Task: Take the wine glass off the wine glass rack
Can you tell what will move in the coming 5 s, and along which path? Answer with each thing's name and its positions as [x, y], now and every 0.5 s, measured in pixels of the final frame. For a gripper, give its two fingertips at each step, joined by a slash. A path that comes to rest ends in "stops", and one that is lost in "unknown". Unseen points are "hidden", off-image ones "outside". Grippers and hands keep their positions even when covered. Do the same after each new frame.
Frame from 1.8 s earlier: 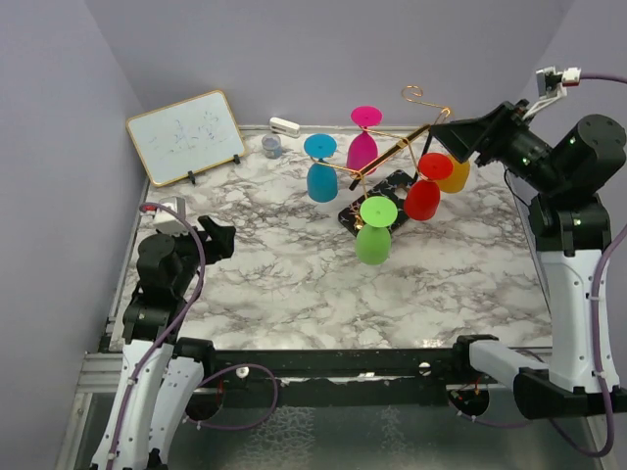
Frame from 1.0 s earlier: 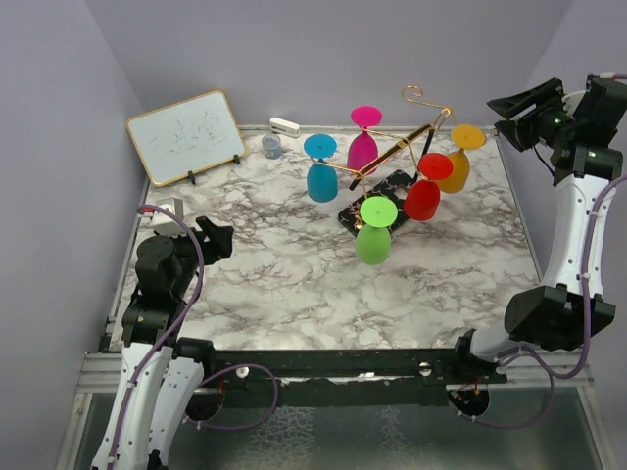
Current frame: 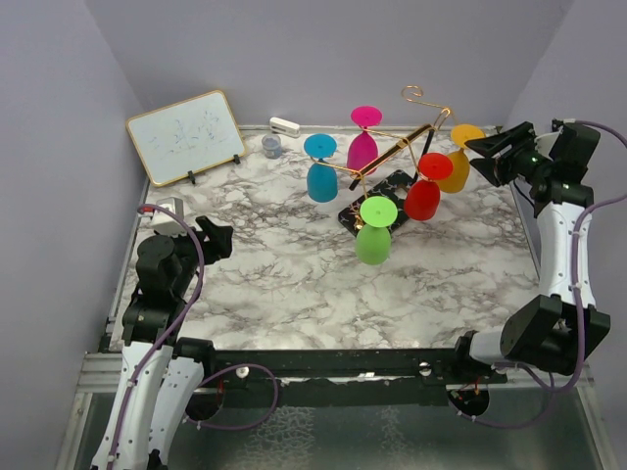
yellow wine glass: [457, 164] [457, 164] [457, 164] [462, 152] [461, 152] [458, 140] [415, 67] [329, 29] [286, 141] [283, 193] [291, 201]
robot's left gripper: [205, 231]/[229, 226] [204, 231]/[229, 226] [204, 231]/[228, 226] [204, 231]/[228, 226] [204, 231]/[228, 226] [204, 232]/[228, 226] [204, 232]/[228, 226] [204, 233]/[227, 228] [174, 217]/[197, 209] [234, 242]/[249, 231] [250, 258]/[257, 247]
robot's right gripper: [468, 143]/[472, 161] [464, 145]/[465, 158] [464, 143]/[464, 151] [466, 144]/[466, 145] [466, 141]/[466, 142] [466, 129]/[466, 130] [483, 82]/[483, 84] [313, 71]/[314, 70] [282, 199]/[284, 197] [290, 241]/[291, 239] [282, 255]/[283, 253]

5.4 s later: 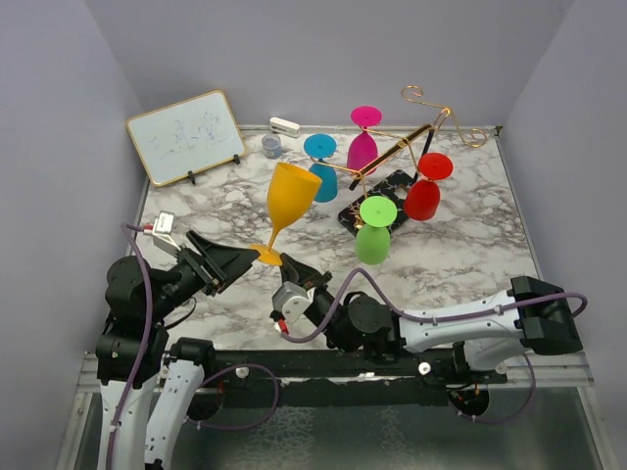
yellow wine glass: [289, 202] [275, 217] [259, 234] [247, 244] [244, 244] [246, 242] [247, 240] [247, 238] [242, 231] [226, 222] [222, 226]
robot's left gripper: [251, 261]/[258, 250] [256, 260]/[257, 260] [238, 260]/[238, 260] [214, 269]/[215, 269] [207, 272]/[207, 272] [210, 270]/[210, 270] [211, 266]/[211, 266] [211, 266]/[211, 266] [208, 269]/[212, 266] [153, 291]/[176, 273] [147, 280]/[174, 265]
robot's right gripper: [278, 255]/[279, 254] [274, 266]/[275, 264] [306, 265]/[322, 247] [332, 183]/[360, 163] [291, 136]/[303, 121] [303, 201]/[305, 182] [285, 199]/[288, 187] [266, 214]/[268, 200] [256, 212]/[257, 211] [243, 187]/[244, 186] [233, 220]/[234, 219]

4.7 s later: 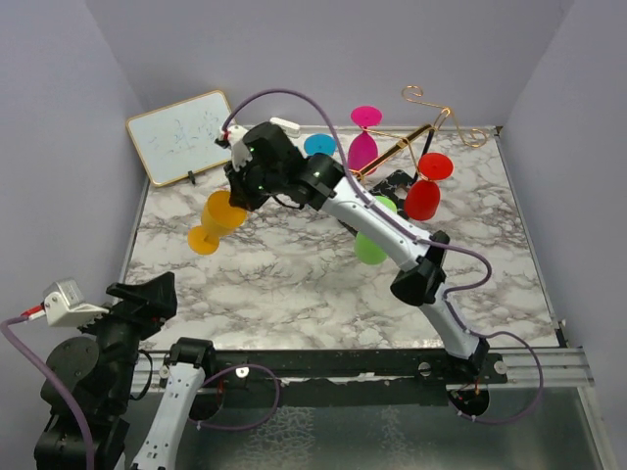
yellow wine glass: [219, 218] [224, 231] [222, 235] [211, 238] [205, 238] stops
red wine glass: [426, 190] [426, 190] [426, 190] [426, 190] [426, 190] [426, 190] [426, 190] [426, 190] [426, 190] [426, 190] [434, 180]
robot's left gripper: [145, 289]/[169, 272] [151, 280]/[178, 265] [155, 280]/[182, 265] [158, 281]/[185, 266] [189, 256]/[219, 246] [222, 197]/[247, 190] [234, 195]/[256, 190] [237, 205]/[258, 199] stops
robot's right gripper: [231, 203]/[232, 202] [233, 218]/[235, 217] [230, 227]/[238, 219] [229, 215]/[240, 204] [246, 173]/[265, 156] [425, 112]/[441, 116] [454, 164]/[465, 173] [448, 166]/[456, 173] [444, 169]/[452, 175] [442, 166]/[446, 170] [444, 163]/[445, 164]

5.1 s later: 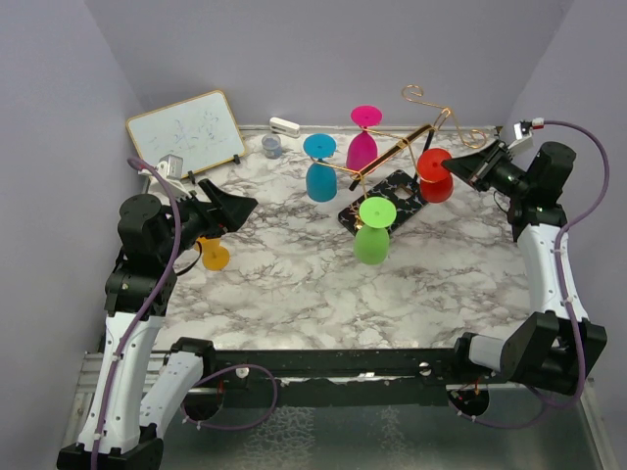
red wine glass: [436, 177] [436, 177] [433, 183] [429, 186] [419, 174] [428, 146] [441, 122] [412, 83] [308, 120] [274, 175] [271, 198]
robot's left gripper: [233, 205]/[255, 200] [233, 208]/[255, 203] [233, 209]/[254, 204] [234, 211]/[255, 205] [235, 211]/[255, 205] [234, 211]/[255, 206] [233, 214]/[254, 209] [226, 216]/[246, 211] [199, 230]/[218, 226] [205, 251]/[217, 241] [228, 260]/[238, 247]
robot's right gripper: [445, 162]/[445, 163] [447, 161]/[448, 161] [443, 168]/[444, 169] [439, 170]/[440, 171] [429, 158]/[430, 158] [436, 131]/[437, 131] [448, 104]/[449, 105] [436, 91]/[436, 89] [306, 141]/[306, 138] [271, 220]/[272, 218] [260, 245]/[261, 243]

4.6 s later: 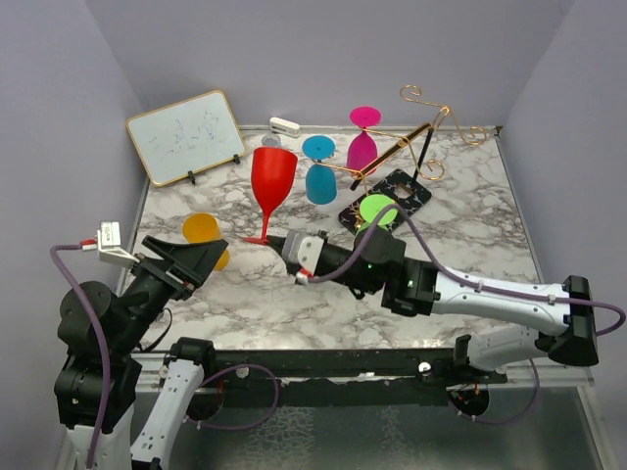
red wine glass: [271, 186] [271, 201] [269, 214] [267, 224] [261, 240] [245, 257] [233, 266] [233, 267] [233, 268] [236, 264] [244, 239]
robot's left gripper: [213, 251]/[225, 240] [229, 262]/[238, 250] [234, 265]/[241, 254] [240, 263]/[243, 257] [241, 264]/[241, 264] [200, 276]/[200, 276] [193, 285]/[193, 284] [192, 285]/[193, 285] [191, 286]/[191, 286] [186, 293]/[195, 283] [170, 301]/[187, 280]
robot's right gripper: [267, 235]/[267, 233] [257, 254]/[258, 252] [253, 270]/[254, 268] [249, 279]/[250, 277] [250, 294]/[256, 282] [299, 282]/[311, 262] [289, 190]/[305, 174] [240, 237]/[254, 209] [246, 247]/[257, 225] [246, 243]/[247, 241] [262, 215]/[263, 213]

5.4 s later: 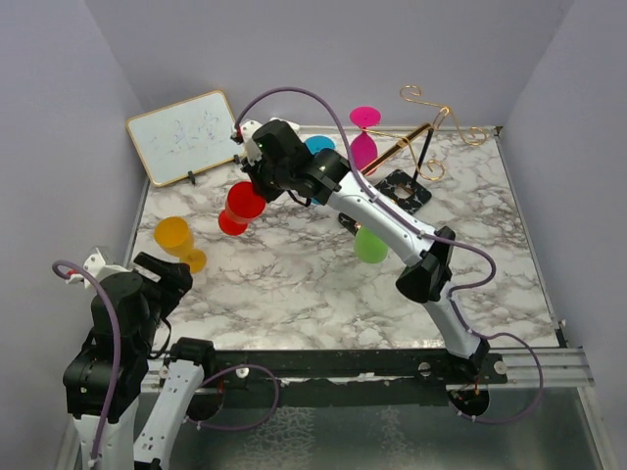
yellow wine glass: [178, 242] [159, 244] stops
red wine glass: [243, 207] [243, 217] [235, 233] [226, 242] [223, 240] [220, 239] stops
robot's left gripper: [164, 287]/[185, 265] [165, 279]/[186, 258] [168, 282]/[189, 262] [171, 284]/[192, 264] [170, 286]/[191, 266] [183, 278]/[202, 261] [249, 226]/[261, 217] [319, 207]/[332, 203] [350, 211]/[363, 208] [362, 208]/[371, 203] [368, 204]/[371, 202]
robot's right gripper: [254, 191]/[256, 190] [255, 197]/[257, 196] [245, 224]/[246, 222] [229, 229]/[234, 224] [221, 215]/[228, 209] [298, 175]/[308, 169] [412, 199]/[426, 201] [437, 251]/[448, 256] [425, 276]/[434, 279] stops

